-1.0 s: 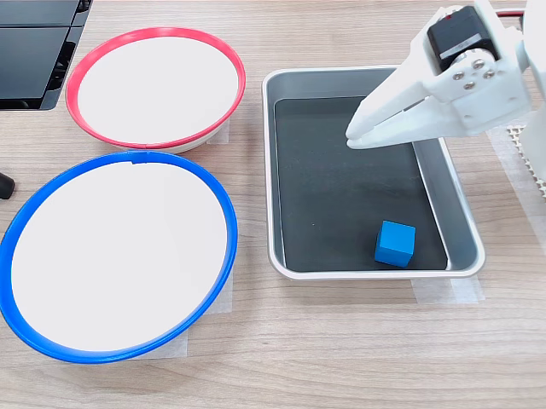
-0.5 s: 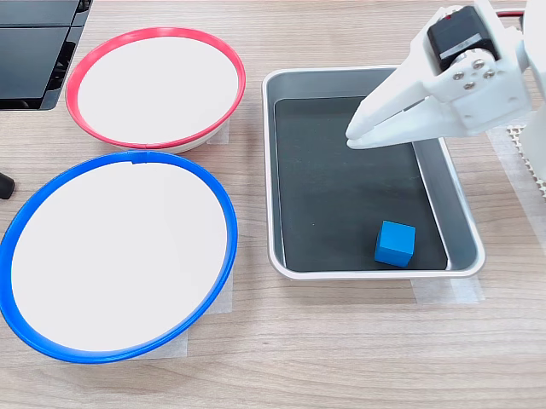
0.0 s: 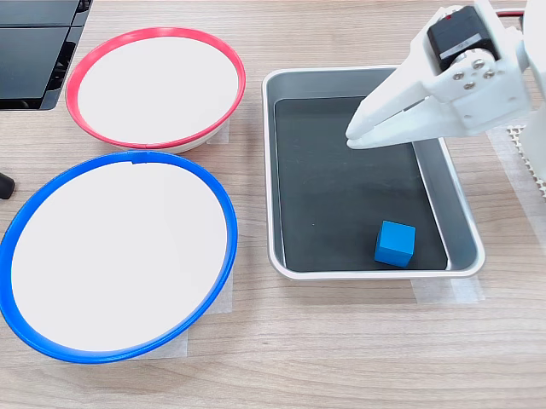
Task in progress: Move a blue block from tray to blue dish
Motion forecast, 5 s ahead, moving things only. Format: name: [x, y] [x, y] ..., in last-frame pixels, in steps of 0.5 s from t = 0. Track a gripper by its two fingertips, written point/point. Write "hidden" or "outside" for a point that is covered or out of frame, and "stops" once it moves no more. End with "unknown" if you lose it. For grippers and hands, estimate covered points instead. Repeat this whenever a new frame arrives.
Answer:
blue block: [395, 244] [395, 244] [395, 244] [359, 216] [322, 189] [178, 178] [106, 263] [96, 258] stops
white robot gripper: [348, 135]/[349, 144] [362, 149]/[365, 157] [374, 199]/[409, 183] [338, 192]/[371, 176] [301, 184]/[333, 168] [154, 181]/[187, 168] [54, 266]/[109, 238] [207, 49]/[215, 61] [254, 76]/[259, 87] [301, 104]/[304, 114] [347, 131]/[348, 140]

